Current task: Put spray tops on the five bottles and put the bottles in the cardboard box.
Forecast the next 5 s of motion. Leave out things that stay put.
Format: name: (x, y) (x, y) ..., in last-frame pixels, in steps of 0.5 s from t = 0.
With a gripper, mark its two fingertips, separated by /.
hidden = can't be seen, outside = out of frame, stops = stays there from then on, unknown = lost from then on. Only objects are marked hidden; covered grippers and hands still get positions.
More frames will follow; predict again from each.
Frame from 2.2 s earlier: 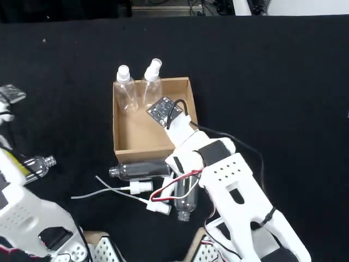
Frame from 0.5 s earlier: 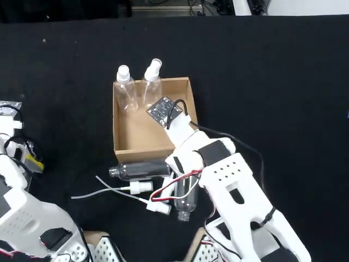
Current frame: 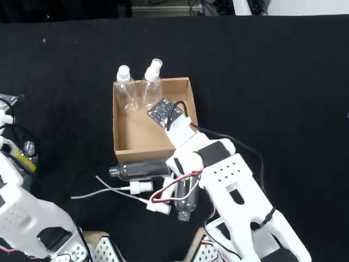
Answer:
clear plastic bottle: (23, 170) (22, 169) (22, 170) (22, 170) (25, 161) (29, 157) (2, 162) hidden hidden hidden hidden
left gripper: (11, 160)/(35, 169) (10, 160)/(38, 170) (11, 160)/(37, 169) (11, 160)/(37, 170) (13, 154)/(40, 159) (15, 154)/(44, 151) (0, 163)/(9, 157) outside outside outside outside
right gripper: (172, 164)/(184, 154) (172, 164)/(184, 154) (172, 164)/(184, 154) (172, 164)/(184, 154) (170, 167)/(182, 156) (161, 183)/(172, 166) (146, 202)/(155, 181) (147, 211)/(157, 189) (152, 214)/(160, 197) (182, 195)/(192, 184) (218, 171)/(231, 166)

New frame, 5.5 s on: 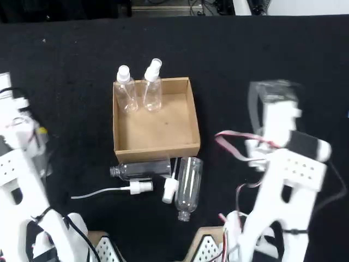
clear plastic bottle: (35, 150) (62, 144) (65, 148) stops
white spray top with tube: hidden hidden hidden hidden (292, 161) (296, 173) (304, 177) (303, 178) (299, 187) (301, 188) hidden
left gripper: (17, 139)/(45, 129) (45, 138)/(69, 124) (47, 142)/(71, 130) stops
right gripper: (254, 146)/(270, 147) (285, 148)/(298, 156) (284, 156)/(296, 148) (281, 176)/(286, 161) (277, 173)/(279, 159) (278, 170)/(288, 160) (283, 167)/(295, 158) (281, 170)/(289, 157) (280, 177)/(289, 165) (296, 168)/(310, 170) (302, 165)/(315, 170)

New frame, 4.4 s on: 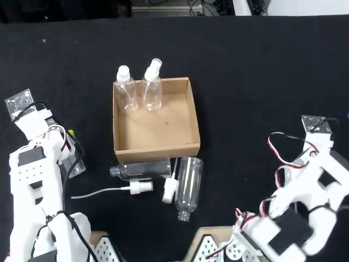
clear plastic bottle: (66, 150) (66, 150) (66, 150) (66, 150) (65, 148) (62, 145) (56, 139) (62, 136) (59, 129) (80, 123) (110, 119)
white spray top with tube: (301, 188) hidden hidden hidden (255, 143) (243, 110) (230, 69) (174, 48) (167, 49) (160, 52) (145, 57)
left gripper: (48, 144)/(73, 132) (48, 144)/(73, 132) (48, 143)/(73, 131) (48, 143)/(73, 131) (46, 141)/(71, 129) (42, 137)/(67, 126) (39, 133)/(65, 123) (44, 128)/(71, 120) (40, 117)/(66, 109) (62, 111)/(89, 105) (94, 104)/(124, 106)
right gripper: (294, 169)/(309, 170) (303, 165)/(316, 171) (297, 165)/(310, 169) (277, 149)/(292, 149) (255, 127)/(270, 127) (237, 95)/(257, 93) (222, 55)/(248, 51) (165, 36)/(195, 28) (155, 35)/(185, 28) (148, 40)/(179, 31) (133, 46)/(162, 37)

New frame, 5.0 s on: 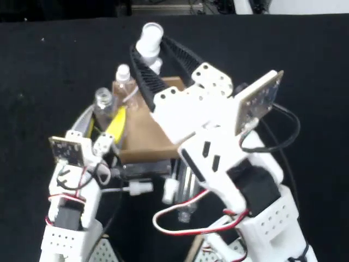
clear plastic bottle: (110, 119) (117, 121) (119, 121) (126, 124) (128, 124) (128, 124) (128, 124) (128, 124) (135, 122) (154, 124) (167, 124)
white spray top with tube: (145, 57) (137, 74) (128, 69) (125, 66) (127, 67) (122, 72) (122, 94) (125, 107) (131, 106) (148, 112) (158, 118)
left gripper: (94, 104)/(124, 106) (103, 105)/(132, 108) (105, 105)/(134, 109) (113, 108)/(140, 114) (115, 108)/(142, 116) (115, 108)/(142, 116) (114, 108)/(142, 116) (115, 108)/(144, 113) (121, 105)/(151, 112) (138, 111)/(171, 120) (146, 116)/(183, 126)
right gripper: (133, 46)/(162, 37) (124, 66)/(154, 51) (114, 59)/(141, 44) (109, 54)/(135, 40) (112, 55)/(136, 42) (106, 63)/(126, 49) (106, 82)/(128, 62) (165, 95)/(191, 78) (197, 111)/(225, 100) (229, 114)/(257, 110) (254, 108)/(283, 112)

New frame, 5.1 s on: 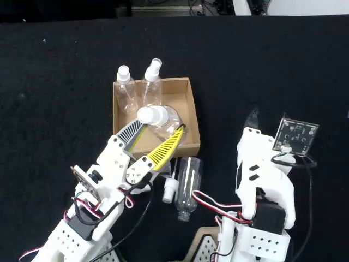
clear plastic bottle: (168, 123) (143, 106) (109, 92) (59, 105) (23, 110) hidden hidden hidden hidden hidden hidden
white spray top with tube: (158, 118) (133, 103) (102, 76) (48, 90) (9, 94) hidden hidden hidden hidden hidden hidden
left gripper: (146, 116)/(184, 126) (123, 102)/(161, 105) (93, 79)/(123, 80) (40, 99)/(69, 91) (2, 113)/(26, 100) (1, 129)/(15, 114) (0, 145)/(4, 129) (0, 148)/(0, 128) (0, 144)/(3, 119) (0, 140)/(5, 115) (0, 136)/(0, 111)
right gripper: (257, 108)/(285, 113) (255, 109)/(282, 115) (255, 109)/(281, 115) (248, 110)/(274, 115) (245, 111)/(269, 115) (239, 113)/(257, 115) (232, 114)/(244, 115) (230, 115)/(239, 115) stops

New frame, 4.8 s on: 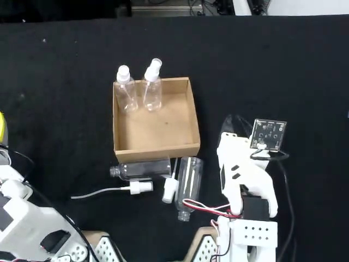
left gripper: (0, 136)/(0, 111) outside outside outside outside (0, 145)/(0, 126) (0, 145)/(0, 126) (0, 145)/(0, 127) outside (0, 136)/(0, 120) (13, 111)/(34, 99)

